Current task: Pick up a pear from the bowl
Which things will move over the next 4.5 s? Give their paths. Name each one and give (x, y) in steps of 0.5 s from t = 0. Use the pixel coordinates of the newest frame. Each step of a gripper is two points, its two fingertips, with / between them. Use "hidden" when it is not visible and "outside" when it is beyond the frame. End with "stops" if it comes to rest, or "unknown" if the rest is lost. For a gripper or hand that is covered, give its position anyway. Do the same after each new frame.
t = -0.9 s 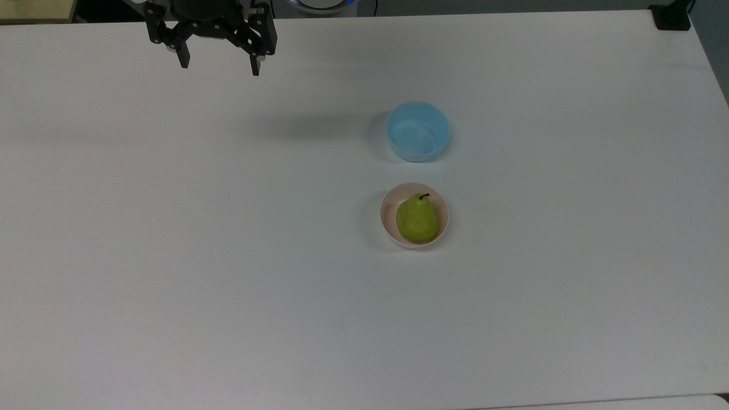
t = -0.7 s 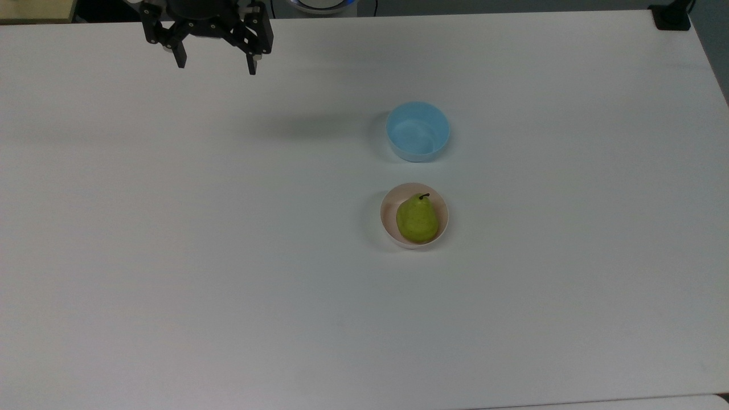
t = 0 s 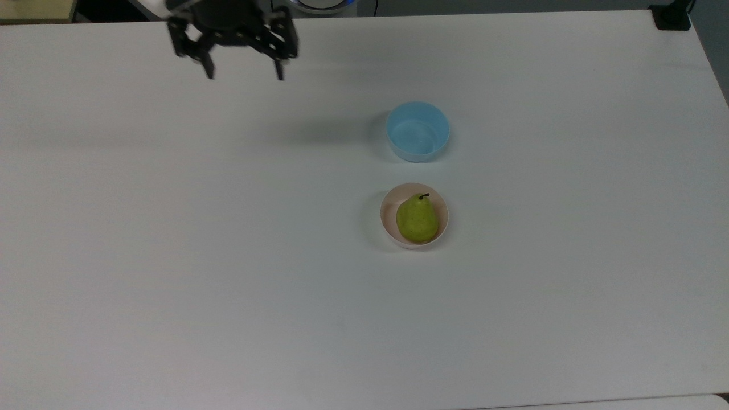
green pear: (417, 219) (417, 219) (417, 219) (415, 220) (413, 219) (359, 199) (297, 195) (286, 211) stops
gripper: (218, 78)/(280, 77) (336, 151)/(391, 140) (387, 201)/(437, 191) (390, 215)/(434, 206) (399, 215)/(428, 210) (355, 181)/(389, 177) (262, 179)/(294, 178) (266, 206)/(301, 204) (220, 184)/(278, 185) (178, 69)/(242, 68)

